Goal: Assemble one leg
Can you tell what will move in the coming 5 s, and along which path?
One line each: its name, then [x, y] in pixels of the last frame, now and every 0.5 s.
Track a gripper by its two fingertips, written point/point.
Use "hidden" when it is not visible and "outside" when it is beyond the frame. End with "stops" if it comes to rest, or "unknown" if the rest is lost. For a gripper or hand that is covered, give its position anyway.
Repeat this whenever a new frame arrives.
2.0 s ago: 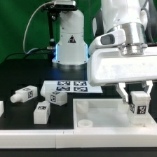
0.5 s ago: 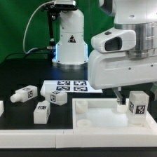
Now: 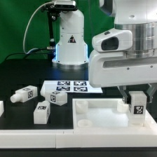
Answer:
gripper: [131, 103]/[144, 102] [131, 102]/[144, 104] [134, 101]/[142, 105] [126, 102]/[156, 104] [126, 104]/[155, 101] [131, 104]/[149, 102] [133, 103]/[146, 105] [136, 102]/[145, 106] [131, 102]/[150, 107] [127, 102]/outside [123, 108]/[149, 103]

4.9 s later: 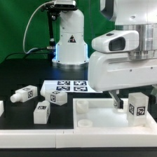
gripper: [123, 107]/[151, 103] [129, 106]/[144, 105] [130, 105]/[144, 106] [133, 104]/[142, 108] [130, 103]/[145, 109] [123, 103]/[153, 107] [128, 107]/outside [132, 106]/[148, 106] [132, 106]/[145, 108] [134, 105]/[141, 109] [136, 104]/[141, 109]

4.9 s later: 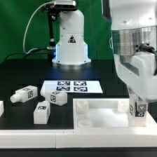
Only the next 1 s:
gripper: [136, 104]/[141, 109] [138, 105]/[139, 110] [135, 97]/[146, 106]

